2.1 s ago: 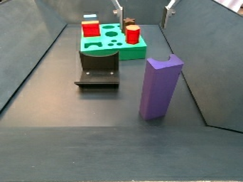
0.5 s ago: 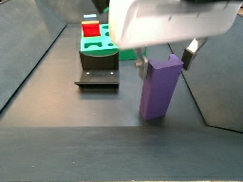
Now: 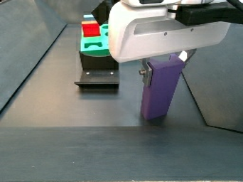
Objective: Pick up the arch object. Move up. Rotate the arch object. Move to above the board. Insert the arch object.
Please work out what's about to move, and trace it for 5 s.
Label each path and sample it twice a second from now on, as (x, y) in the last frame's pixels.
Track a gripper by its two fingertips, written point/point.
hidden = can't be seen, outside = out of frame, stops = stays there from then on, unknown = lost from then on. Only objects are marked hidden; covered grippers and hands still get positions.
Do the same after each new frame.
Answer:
purple arch block: (161, 87) (161, 88) (162, 82) (162, 76) (164, 57) (161, 24) (158, 10) stops
gripper: (150, 82)/(171, 77) (153, 82)/(169, 78) (153, 80)/(169, 77) (155, 68)/(171, 64) (155, 47)/(172, 44) (154, 15)/(169, 14) outside outside outside outside/(166, 0) outside/(164, 1)

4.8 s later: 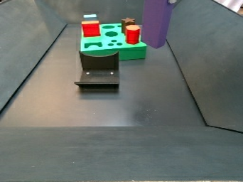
purple arch block: (158, 11) (159, 11) (158, 11) (158, 11) (158, 10) (158, 10) (158, 11) (159, 15) (158, 31) (153, 48) (153, 51)
gripper: outside/(165, 1) outside/(163, 1) outside/(160, 1) outside/(157, 1) outside/(155, 0) outside outside outside (163, 24)/(148, 24) (159, 43)/(146, 43) (158, 45)/(145, 45)

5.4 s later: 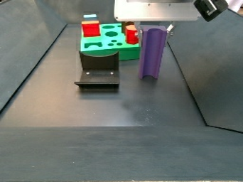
gripper: (158, 45)/(145, 45) (167, 36)/(137, 36) (173, 16)/(141, 16) (170, 16)/(143, 21) (166, 15)/(147, 23) (161, 14)/(152, 24) (156, 14)/(159, 25) (150, 14)/(165, 25) (146, 14)/(170, 24) (143, 16)/(173, 23) (141, 17)/(174, 21)

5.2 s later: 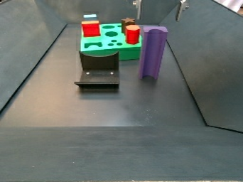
purple arch block: (153, 52) (153, 52) (153, 52) (158, 39) (164, 25) (169, 7) (168, 0) (155, 0) hidden hidden hidden
gripper: (141, 18)/(174, 20) (141, 26)/(173, 26) (139, 45)/(168, 45) (149, 38)/(163, 38) (155, 17)/(171, 17) outside outside outside outside outside outside

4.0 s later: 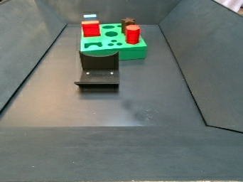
purple arch block: hidden hidden hidden hidden hidden (106, 0) (100, 0) (90, 5) (85, 16) (85, 19) (88, 20)
gripper: outside outside outside outside outside outside outside outside (76, 7)/(88, 7) (76, 10)/(89, 9) (81, 11)/(93, 10)

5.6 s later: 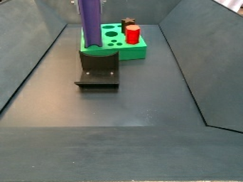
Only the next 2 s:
purple arch block: (91, 22) (91, 22) (89, 22) (93, 26) (94, 33)
gripper: (84, 13)/(96, 13) (84, 13)/(96, 13) (82, 14)/(94, 13) (87, 16)/(99, 16) (88, 27)/(99, 27)

